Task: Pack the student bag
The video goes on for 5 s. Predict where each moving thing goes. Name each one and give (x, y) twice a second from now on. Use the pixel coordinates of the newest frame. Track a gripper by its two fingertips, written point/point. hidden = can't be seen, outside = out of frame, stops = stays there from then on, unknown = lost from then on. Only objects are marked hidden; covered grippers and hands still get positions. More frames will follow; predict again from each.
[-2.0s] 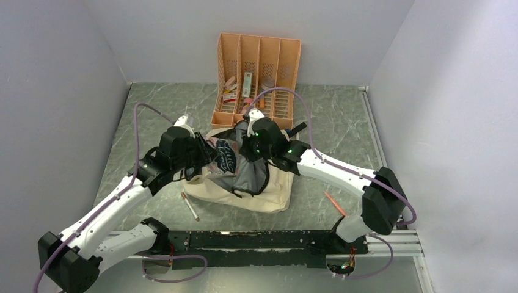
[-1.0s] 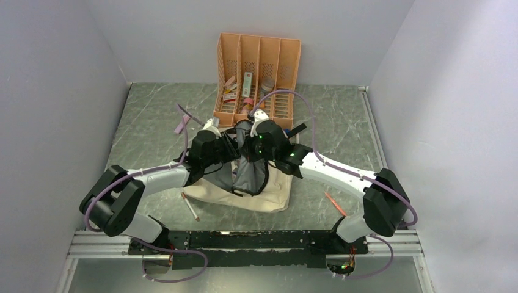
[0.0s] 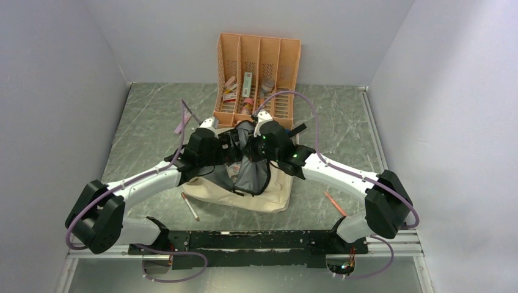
robot's left gripper: (223, 155)/(242, 153) (221, 161)/(239, 159) (226, 163)/(239, 162) (234, 162)/(248, 162) (204, 162)/(220, 159) (183, 171)/(204, 166) (188, 169)/(204, 165) (195, 166)/(200, 165) (199, 163)/(199, 163) (194, 153)/(194, 153) (191, 155)/(191, 155)
robot's right gripper: (243, 150)/(244, 150) (243, 150)/(244, 150) (243, 151)/(244, 151) (247, 152)/(247, 152) (239, 162)/(241, 161) (220, 167)/(232, 159) (245, 160)/(261, 156) (248, 163)/(264, 160) (248, 163)/(264, 161) (251, 162)/(267, 162) (244, 165)/(254, 165)

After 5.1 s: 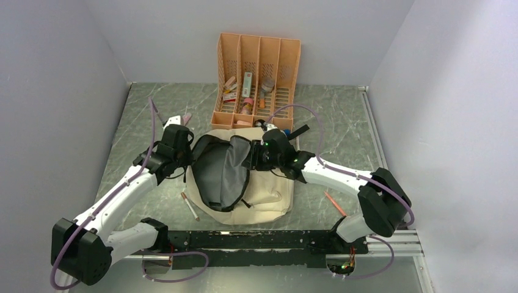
robot's left gripper: (190, 156)/(190, 156) (186, 159)/(186, 159) (188, 159)/(188, 159) (190, 158)/(190, 158) (190, 158)/(190, 158) (190, 158)/(190, 158) (184, 146)/(196, 144) (224, 187)/(235, 191) (226, 203)/(240, 209) (230, 203)/(241, 207) (231, 203)/(239, 207)
robot's right gripper: (243, 164)/(249, 164) (227, 162)/(228, 162) (205, 168)/(207, 167) (201, 170)/(203, 170) (193, 156)/(200, 155) (212, 161)/(222, 156) (245, 174)/(258, 170) (254, 182)/(267, 181) stops

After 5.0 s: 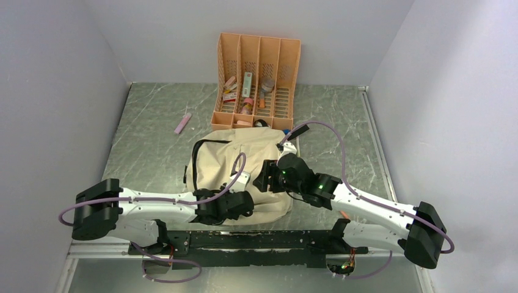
robot's left gripper: (231, 203)/(239, 207) (232, 205)/(233, 206) (233, 200)/(233, 200) (235, 195)/(236, 195) (232, 192)/(233, 192) (232, 192)/(232, 192) (233, 192)/(233, 192) (231, 194)/(231, 194) (224, 187)/(225, 187) stops
robot's right gripper: (254, 182)/(267, 181) (254, 182)/(267, 181) (265, 186)/(278, 186) (274, 191)/(289, 192) (249, 186)/(260, 186) (240, 189)/(247, 189) (235, 189)/(241, 189) (240, 190)/(240, 190) (252, 189)/(252, 189) (250, 187)/(256, 184) (243, 189)/(246, 182)

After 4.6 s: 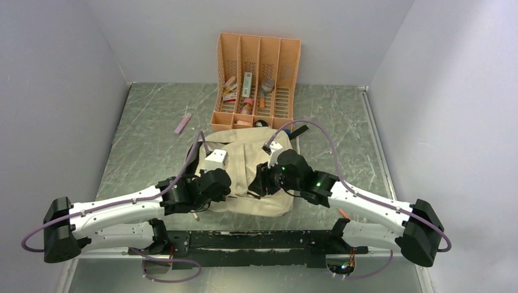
robot's left gripper: (224, 186)/(224, 186) (224, 187)/(224, 187) (224, 187)/(224, 187) (224, 187)/(224, 187) (225, 186)/(225, 186) (217, 188)/(217, 188) (209, 178)/(209, 178) (199, 173)/(199, 173) stops
robot's right gripper: (249, 187)/(256, 183) (242, 191)/(245, 184) (233, 204)/(234, 192) (230, 204)/(231, 191) (229, 201)/(230, 196) (234, 201)/(234, 199) (243, 204)/(243, 202) (250, 198)/(250, 196) (243, 199)/(244, 190) (217, 197)/(221, 186) (210, 199)/(214, 189)

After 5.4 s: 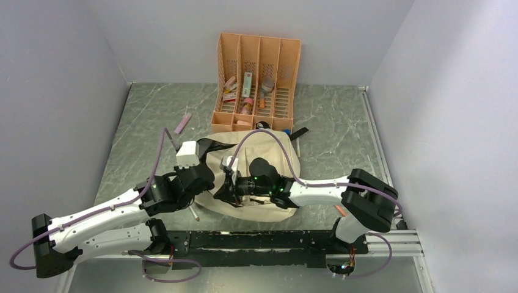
beige backpack: (246, 176) (247, 177) (247, 177) (247, 176) (247, 176) (247, 176) (247, 176) (247, 178) (248, 182) stops
robot's left gripper: (202, 175)/(202, 175) (200, 172)/(200, 172) (196, 161)/(196, 161) (200, 155)/(200, 155) (202, 156)/(202, 156) (206, 158)/(206, 158) (206, 158)/(206, 158) (206, 161)/(206, 161) (204, 156)/(204, 156) (207, 151)/(208, 151) (211, 144)/(211, 144)
robot's right gripper: (214, 197)/(214, 197) (222, 206)/(222, 206) (233, 223)/(233, 223) (232, 198)/(232, 197) (216, 180)/(222, 176) (201, 179)/(210, 176) (204, 184)/(208, 183) (210, 195)/(210, 195) (212, 205)/(212, 205) (211, 211)/(211, 210) (215, 219)/(215, 219)

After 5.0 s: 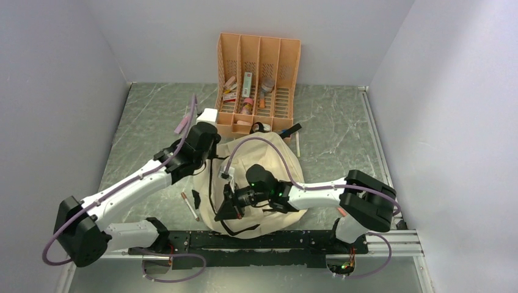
robot's left gripper: (212, 143)/(212, 143) (218, 138)/(218, 138) (218, 134)/(218, 134) (222, 136)/(222, 136) (223, 136)/(223, 136) (223, 136)/(223, 136) (223, 136)/(223, 136) (223, 135)/(223, 135) (218, 131)/(229, 134) (203, 143)/(218, 145) (204, 152)/(217, 153)
robot's right gripper: (215, 219)/(215, 219) (219, 221)/(220, 216) (231, 170)/(237, 166) (226, 153)/(231, 147) (220, 146)/(223, 141) (217, 143)/(219, 140) (217, 143)/(219, 140) (217, 140)/(218, 138) (218, 138)/(218, 138) stops

